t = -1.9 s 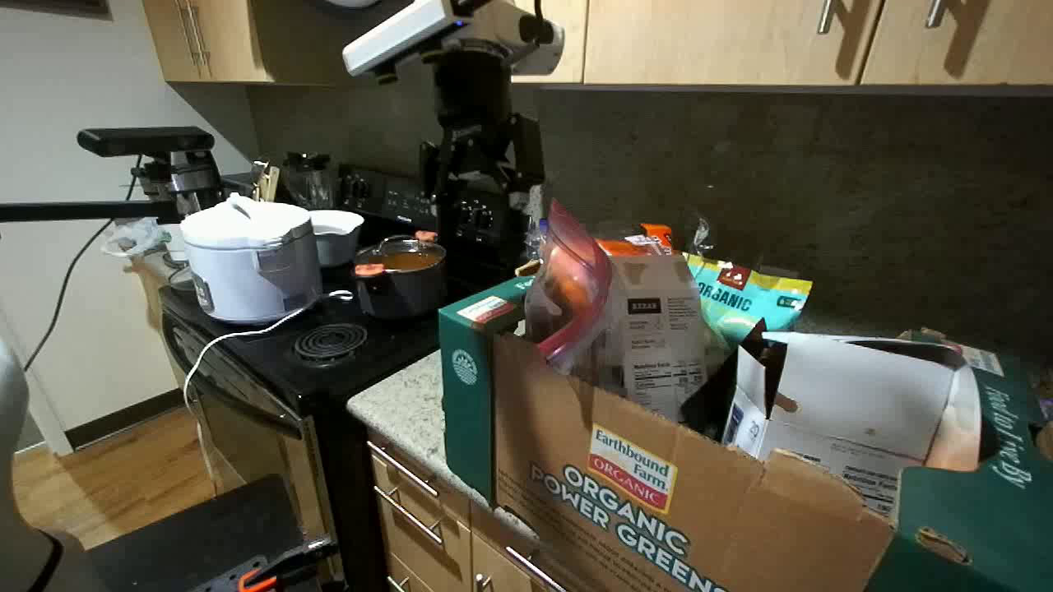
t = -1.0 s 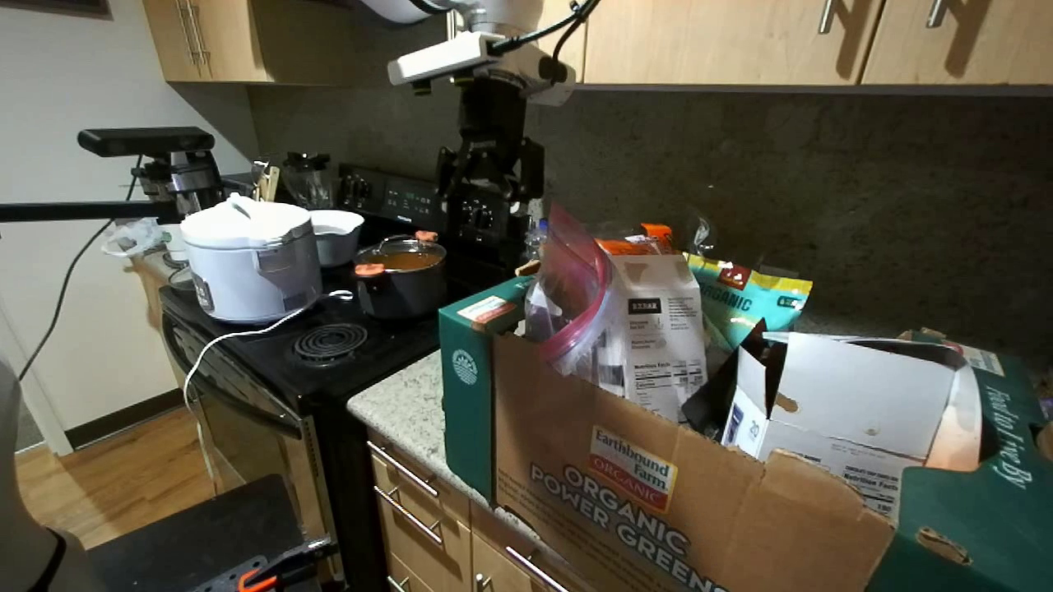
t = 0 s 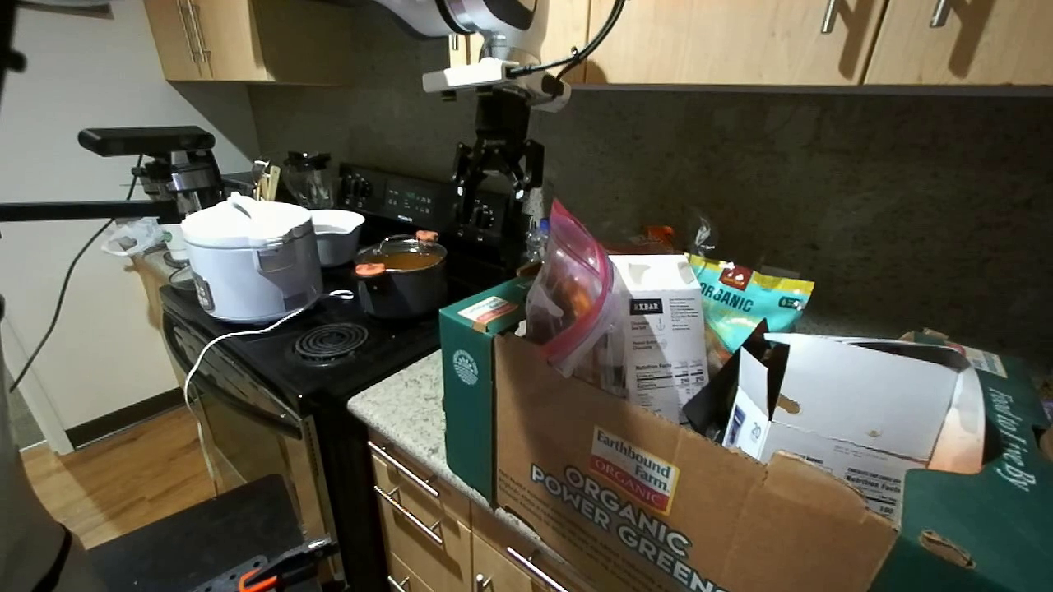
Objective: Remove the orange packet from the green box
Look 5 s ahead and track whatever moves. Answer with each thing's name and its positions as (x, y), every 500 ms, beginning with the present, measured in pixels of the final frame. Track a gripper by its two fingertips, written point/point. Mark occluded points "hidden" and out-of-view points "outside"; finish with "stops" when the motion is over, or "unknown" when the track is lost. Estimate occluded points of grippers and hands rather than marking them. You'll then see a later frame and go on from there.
orange snack packet: (625, 319) (625, 319) (625, 319) (625, 319) (625, 319) (625, 319) (628, 318) (633, 317) (640, 308) (636, 283) (615, 254)
gripper: (513, 219)/(468, 214) (520, 219)/(476, 214) (522, 211)/(480, 206) (522, 234)/(482, 228) (546, 235)/(513, 234) (555, 250)/(527, 251) (573, 250)/(549, 250) (591, 265)/(577, 265) (604, 263)/(602, 264) (597, 229)/(597, 229) (580, 204)/(579, 204)

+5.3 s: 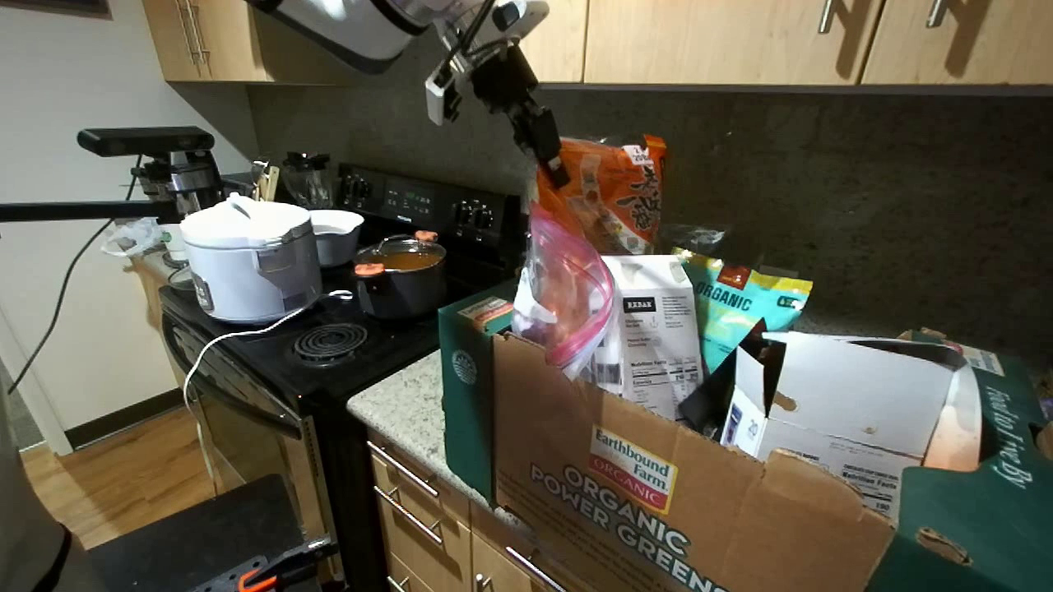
orange snack packet: (601, 235) (573, 212) (547, 193) (522, 179) (504, 177) (481, 172) (440, 178) (435, 202) (429, 237) (421, 265) (447, 280)
gripper: (564, 184)/(563, 185) (538, 159)/(538, 159) (512, 132)/(511, 133) (479, 105)/(478, 106) (457, 105)/(456, 106) (437, 106)/(436, 106) (426, 104)/(426, 105) (422, 131)/(421, 132) (428, 174)/(427, 173) (420, 206)/(419, 206) (440, 221)/(439, 220)

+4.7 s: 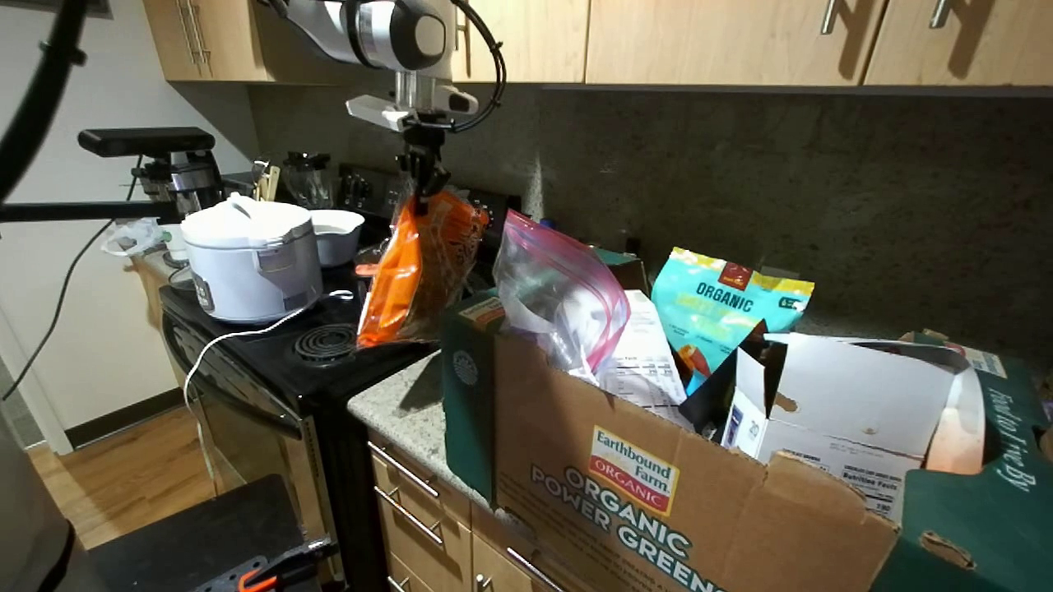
orange snack packet: (420, 273) (461, 284) (470, 292) (476, 301) (483, 303) (490, 303) (507, 300) (534, 296) (555, 290) (559, 294) (560, 298)
gripper: (422, 213)/(421, 212) (446, 228)/(446, 228) (449, 249)/(449, 248) (457, 252)/(456, 251) (460, 259)/(459, 259) (470, 264)/(469, 263) (486, 255)/(485, 255) (508, 254)/(507, 254) (541, 248)/(540, 248) (547, 253)/(546, 253) (539, 268)/(538, 268)

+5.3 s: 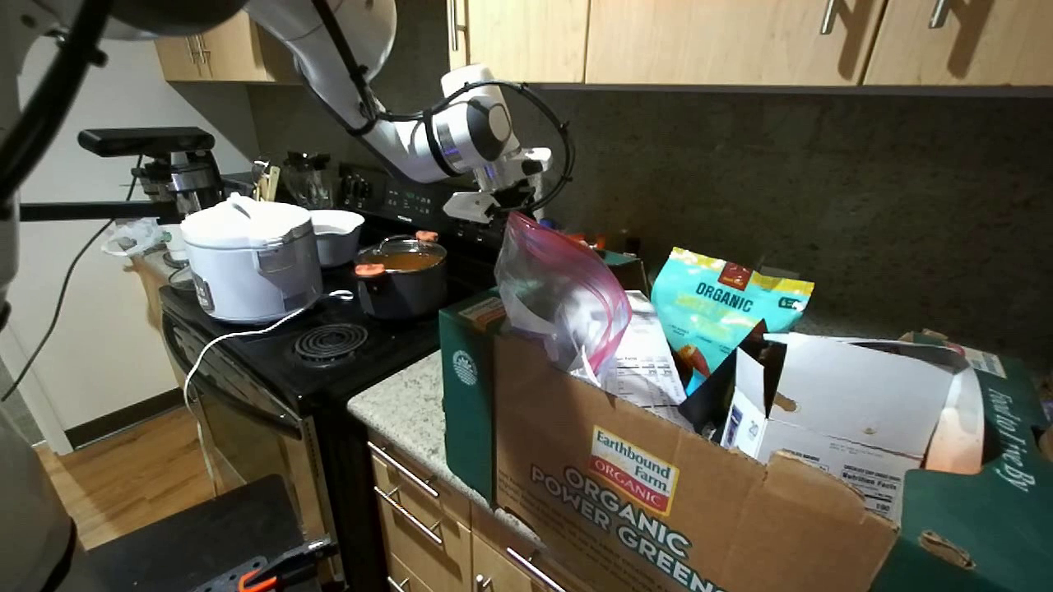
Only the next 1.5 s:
gripper: (539, 270)/(538, 270) (545, 266)/(532, 262) (542, 246)/(520, 238) (500, 235)/(478, 225)

